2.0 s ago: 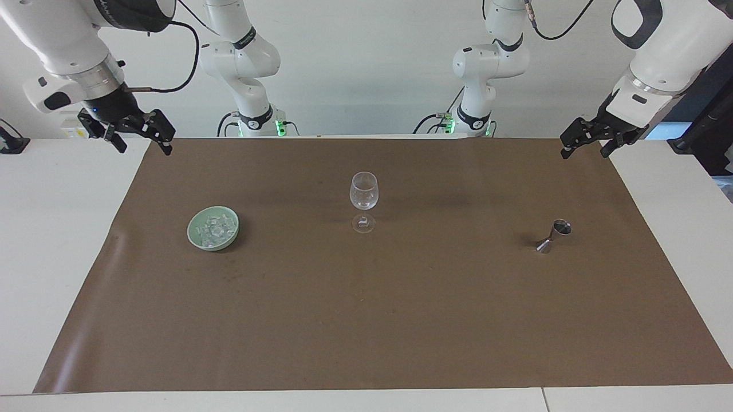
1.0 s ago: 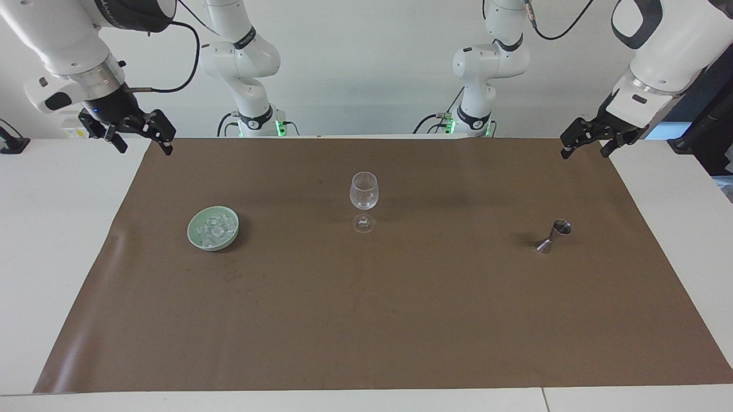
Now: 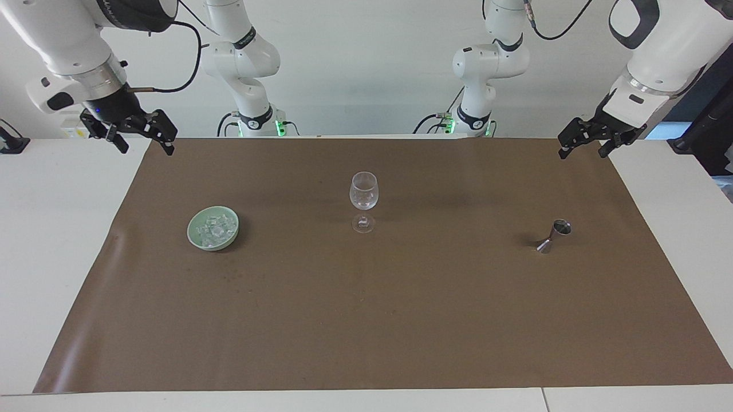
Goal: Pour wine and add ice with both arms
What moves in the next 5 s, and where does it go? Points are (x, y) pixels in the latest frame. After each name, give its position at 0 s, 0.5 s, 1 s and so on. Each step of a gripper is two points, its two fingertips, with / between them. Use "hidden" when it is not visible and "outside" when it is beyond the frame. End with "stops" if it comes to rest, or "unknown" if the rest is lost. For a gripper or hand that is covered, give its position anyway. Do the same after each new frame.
robot's left gripper: (564, 155)/(601, 154) (564, 155)/(601, 154) (565, 155)/(603, 154) (577, 188)/(605, 176) (593, 239)/(599, 210) (619, 267)/(610, 235) (613, 272)/(601, 240) (590, 255)/(581, 225) (575, 251)/(561, 223) (568, 249)/(550, 222) (564, 248)/(542, 224)

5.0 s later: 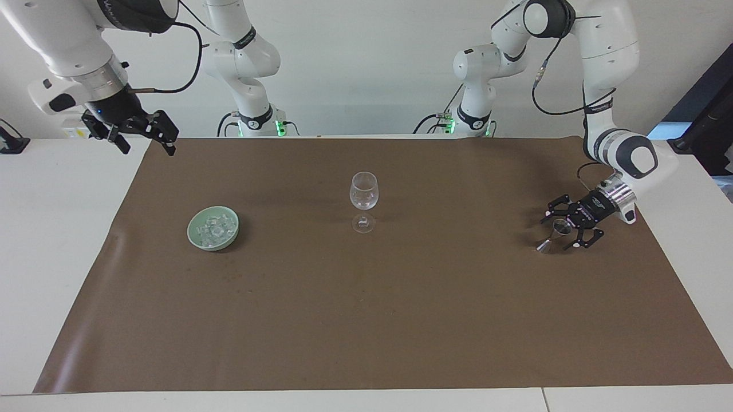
metal jigger: (554, 236) (554, 236) (554, 236) (556, 234) (555, 224) (537, 198) (495, 161) (434, 158) (412, 160) (394, 170) (394, 176)
robot's left gripper: (564, 248)/(542, 224) (564, 248)/(541, 224) (561, 250)/(540, 228) (552, 244)/(546, 238) (556, 236)/(550, 231) (544, 207)/(538, 201) (490, 173)/(486, 166) (430, 169)/(427, 162) (413, 171)/(410, 165) (393, 182)/(391, 176) (394, 186)/(392, 180)

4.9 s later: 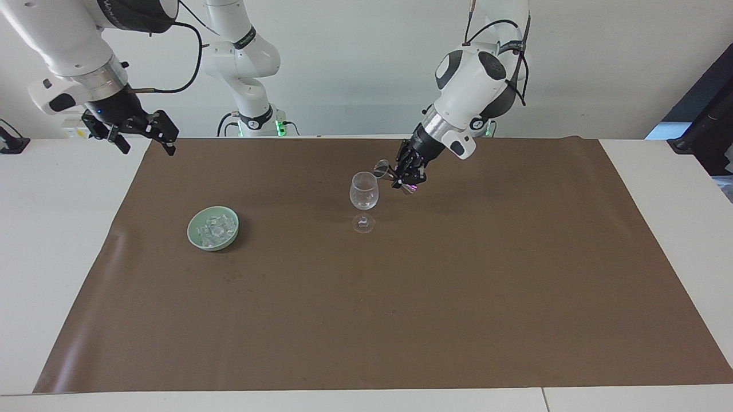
metal jigger: (394, 176) (393, 176) (393, 178) (394, 179) (392, 179) (392, 179) (390, 178) (394, 177) (393, 175) (422, 188) (480, 205)
robot's left gripper: (395, 187)/(393, 181) (394, 186)/(393, 180) (394, 188)/(393, 183) (394, 188)/(394, 183) (393, 188)/(394, 184) (393, 188)/(394, 184) (390, 186)/(393, 183) (396, 186)/(398, 182) (392, 184)/(393, 179) (423, 198)/(422, 192) (480, 217)/(476, 210)

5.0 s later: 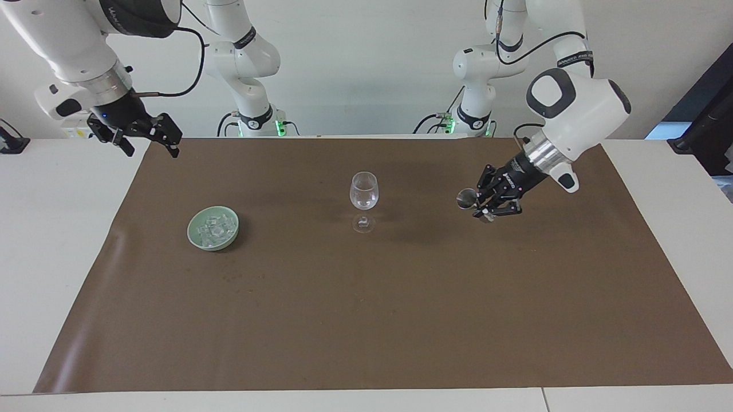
metal jigger: (474, 204) (542, 221) (567, 237) (561, 243) (549, 241) (539, 239) stops
robot's left gripper: (476, 216)/(472, 209) (544, 233)/(537, 227) (566, 249)/(558, 244) (561, 255)/(553, 251) (540, 256)/(533, 252) (540, 249)/(532, 245) (552, 248)/(523, 234) (559, 245)/(527, 233) (556, 243)/(526, 229) (568, 241)/(543, 225) (582, 232)/(574, 214)
robot's right gripper: (133, 153)/(174, 154) (161, 180)/(198, 181) (178, 211)/(212, 212) (196, 222)/(225, 221) (198, 228)/(220, 228) (204, 231)/(222, 232) (205, 230)/(223, 230) (207, 230)/(222, 230) stops

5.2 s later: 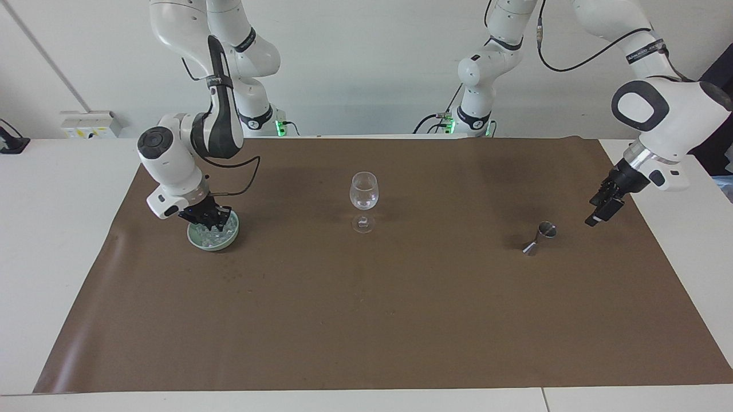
clear ice cube: (215, 229) (222, 219) (303, 181) (374, 172) (371, 175) (366, 175) (366, 189) (365, 199) stops
robot's left gripper: (590, 223)/(593, 204) (574, 204)/(597, 190) (559, 180)/(592, 171) (558, 163)/(593, 158) (561, 150)/(597, 146) stops
robot's right gripper: (211, 230)/(219, 231) (214, 222)/(223, 222) (300, 178)/(309, 178) (373, 170)/(382, 169) (367, 175)/(376, 175) (364, 174)/(373, 174) (361, 175)/(375, 175) (335, 184)/(356, 186) (260, 179)/(296, 185) (184, 168)/(220, 174) (141, 157)/(181, 159)

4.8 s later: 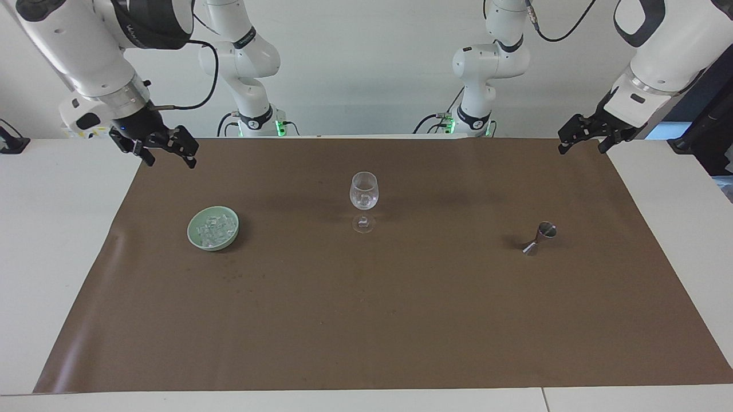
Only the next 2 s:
robot's right gripper: (153, 163)/(192, 165) (136, 152)/(176, 154) (132, 148)/(173, 150) stops

